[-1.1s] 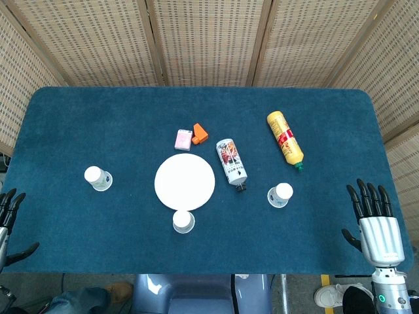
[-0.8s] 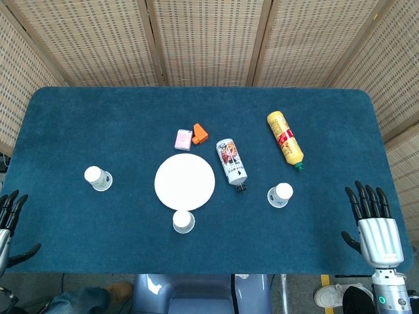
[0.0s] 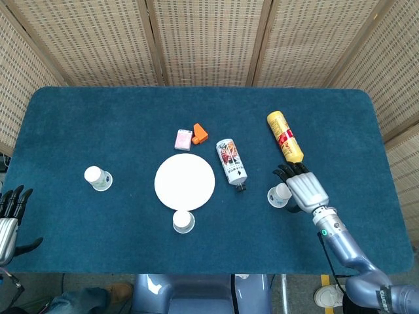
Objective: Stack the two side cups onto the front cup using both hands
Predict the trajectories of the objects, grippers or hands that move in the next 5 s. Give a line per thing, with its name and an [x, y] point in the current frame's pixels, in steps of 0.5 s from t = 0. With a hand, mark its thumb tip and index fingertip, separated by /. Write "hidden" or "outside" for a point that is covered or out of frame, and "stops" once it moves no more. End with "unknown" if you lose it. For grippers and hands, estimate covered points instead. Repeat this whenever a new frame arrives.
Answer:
white paper cup: [280, 196] [280, 196] [279, 192] [258, 201] [220, 209] [189, 215] [179, 217] [182, 219] stops
left robot hand: [43, 238]/[32, 190] [43, 237]/[33, 188] [44, 237]/[35, 189] [44, 237]/[36, 189] [44, 239]/[36, 190] [44, 239]/[36, 190] [44, 239]/[37, 190] [43, 239]/[35, 190] [44, 238]/[35, 189] [46, 232]/[38, 184] [64, 216]/[66, 169]
right robot hand: [288, 209]/[273, 172] [282, 204]/[270, 173] [283, 198]/[278, 179] [263, 209]/[255, 188] [228, 216]/[213, 195] [196, 221]/[180, 202] [187, 223]/[170, 204] [192, 226]/[164, 197] [198, 222]/[165, 188] [223, 202]/[197, 172] [293, 198]/[274, 158]

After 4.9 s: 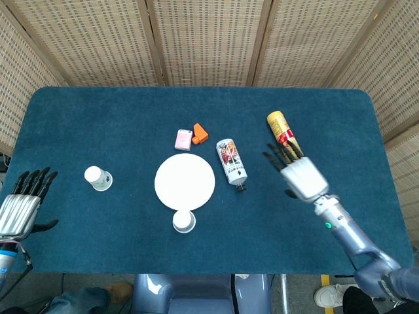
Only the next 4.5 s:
white paper cup: [98, 179] [98, 179] [98, 179] [98, 178] [96, 176] [139, 190] [169, 207] [180, 218] [181, 219] [183, 221]
left robot hand: [58, 220]/[57, 172] [88, 200]/[101, 156] [94, 192]/[105, 156] [95, 189]/[102, 164] [92, 185]/[96, 166] [132, 200]/[141, 179] [160, 216]/[175, 198] [171, 226]/[187, 209] [172, 227]/[188, 210] [172, 227]/[202, 192]
right robot hand: [285, 192]/[263, 153] [321, 222]/[317, 177] [327, 226]/[327, 179] [327, 226]/[327, 180] [327, 226]/[328, 179] [329, 225]/[331, 178] [333, 224]/[337, 176] stops

